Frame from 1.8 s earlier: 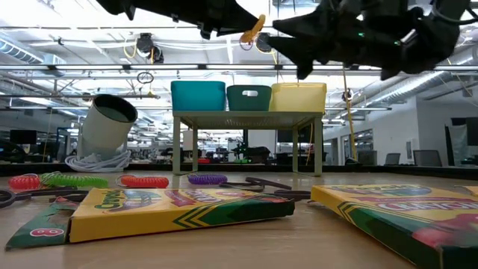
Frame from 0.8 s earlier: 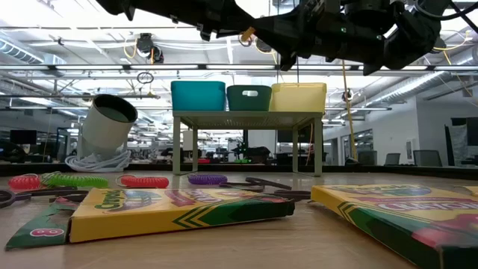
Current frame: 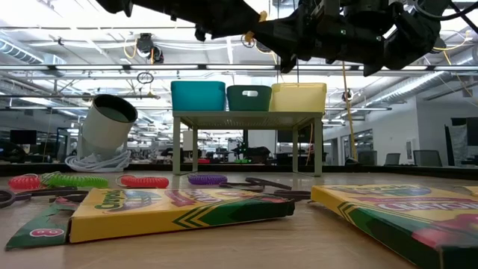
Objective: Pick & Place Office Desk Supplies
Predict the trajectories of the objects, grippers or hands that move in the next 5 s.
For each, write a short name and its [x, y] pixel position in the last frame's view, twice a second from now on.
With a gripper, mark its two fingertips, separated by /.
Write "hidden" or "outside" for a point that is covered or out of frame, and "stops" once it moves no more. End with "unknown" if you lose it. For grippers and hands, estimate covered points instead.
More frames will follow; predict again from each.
orange coil keychain: [255, 28] [262, 34] [272, 30] [270, 35] [258, 58] [254, 78] hidden hidden hidden hidden hidden
robot's left gripper: [254, 27]/[263, 18] [253, 26]/[265, 15] [238, 22]/[250, 14] [183, 33]/[190, 24] [181, 55]/[190, 47] [181, 54]/[190, 46] [182, 52]/[191, 44] [188, 50]/[194, 38] [170, 81]/[175, 67] [75, 130]/[90, 115] outside
robot's right gripper: [252, 30]/[251, 31] [262, 33]/[261, 35] [275, 21]/[275, 22] [268, 29]/[269, 30] [253, 70]/[254, 71] [251, 72]/[255, 75] [249, 66]/[253, 71] [292, 41]/[291, 49] [311, 42]/[307, 51] [319, 57]/[314, 64] [317, 52]/[311, 57]

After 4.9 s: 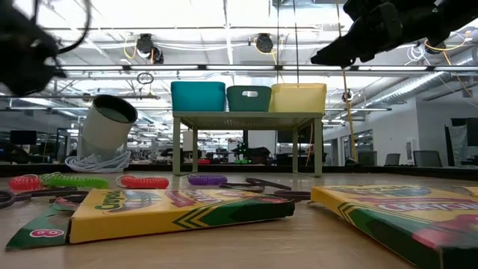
dark elastic band: hidden hidden hidden hidden hidden [98, 102] [155, 64] hidden hidden [183, 75] [186, 75]
robot's left gripper: outside outside outside outside [12, 144]/[13, 144] [120, 74]/[121, 74] [205, 5]/[205, 5] outside [200, 19]/[201, 19] [188, 56]/[189, 56] [187, 57]/[189, 57]
robot's right gripper: [317, 54]/[312, 60] [315, 46]/[309, 51] [314, 44]/[309, 50] [314, 44]/[309, 50] [314, 44]/[309, 49] [314, 44]/[309, 49] [332, 30]/[326, 37] [340, 28]/[333, 35] [346, 30]/[338, 37] stops

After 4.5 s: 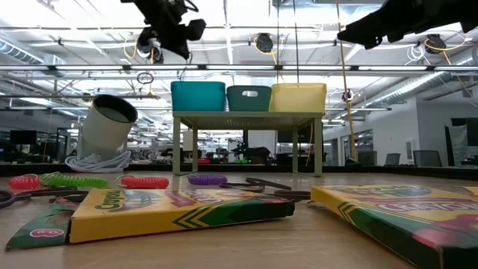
dark elastic band: [183, 75] [186, 75] [189, 75] [194, 77] [199, 79] [196, 84] hidden hidden hidden hidden hidden
robot's left gripper: [188, 56]/[189, 56] [187, 57]/[189, 57] [185, 57]/[191, 56] [189, 59]/[200, 55] [190, 64]/[204, 58] [185, 74]/[198, 68] [186, 75]/[200, 68] [203, 28]/[212, 16] [195, 11]/outside [141, 101]/[126, 67] outside
robot's right gripper: [346, 30]/[338, 37] [346, 30]/[338, 38] [346, 31]/[338, 38] [345, 33]/[337, 40] [345, 33]/[337, 40] [345, 33]/[337, 40] [345, 33]/[337, 40] [345, 33]/[337, 40] [338, 39]/[331, 46] [334, 39]/[327, 46] [333, 40]/[326, 47]

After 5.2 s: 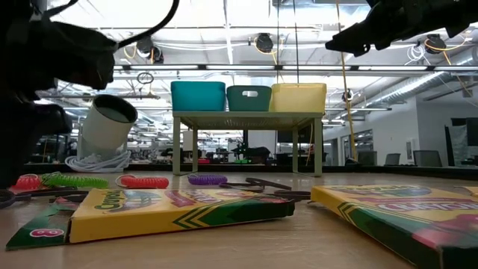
brown elastic band: [26, 197] [26, 197] [26, 197] [30, 197] [33, 197] [32, 196] [31, 196] [39, 184] [68, 152] [131, 89] [141, 66]
brown elastic band: [61, 195] [61, 195] [61, 195] [61, 195] [61, 194] [62, 194] [63, 194] [59, 188] [55, 160] [94, 108] [114, 106]
green coil keychain: [74, 181] [74, 181] [74, 181] [74, 181] [74, 181] [74, 181] [74, 181] [73, 182] [72, 183] [85, 184] [104, 185]
robot's left gripper: outside [6, 215]/outside [2, 209]/outside [15, 192]/[7, 191] [99, 99]/[95, 95] [69, 165]/[61, 157] [46, 201]/[13, 198] [34, 201]/[30, 201] [87, 97]/[86, 96] [142, 26]/[142, 25] [150, 23]/[150, 23]

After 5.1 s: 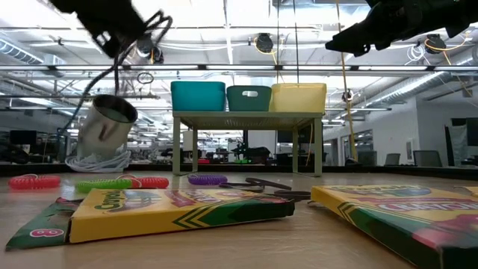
brown elastic band: [127, 75] [121, 149] [107, 161] [147, 100] [186, 38] [209, 19] [226, 11] [224, 34] [211, 62] [207, 75] [206, 81]
brown elastic band: [93, 116] [101, 166] [112, 182] [133, 184] [154, 187] [158, 188] stops
robot's left gripper: [146, 33]/[145, 31] [120, 119]/[116, 116] [118, 141]/[114, 138] [169, 54]/[168, 53] outside outside outside [223, 7]/[223, 6] [211, 34]/[212, 34] [207, 50]/[208, 50] [211, 68]/[211, 68]
robot's right gripper: [333, 40]/[327, 47] [333, 40]/[327, 47] [333, 40]/[327, 47] [333, 40]/[327, 47] [333, 40]/[327, 47] [333, 40]/[326, 47] [332, 43]/[326, 49] [332, 44]/[326, 50] [340, 46]/[333, 52] [345, 46]/[340, 54] [345, 40]/[339, 47]

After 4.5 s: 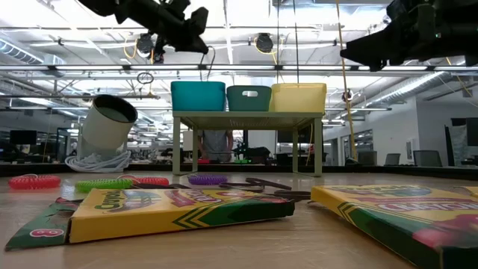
brown elastic band: [207, 75] [206, 81] [206, 86] [206, 91] [208, 92] hidden hidden hidden hidden hidden hidden
robot's left gripper: [207, 50]/[208, 50] [211, 68]/[211, 68] [206, 73]/[209, 73] [197, 84]/[208, 80] [200, 86]/[215, 77] [192, 66]/[206, 56] [204, 59]/[216, 45] [219, 49]/[224, 28] [247, 87]/[248, 71] [259, 149]/[259, 141] [254, 180]/[249, 185]

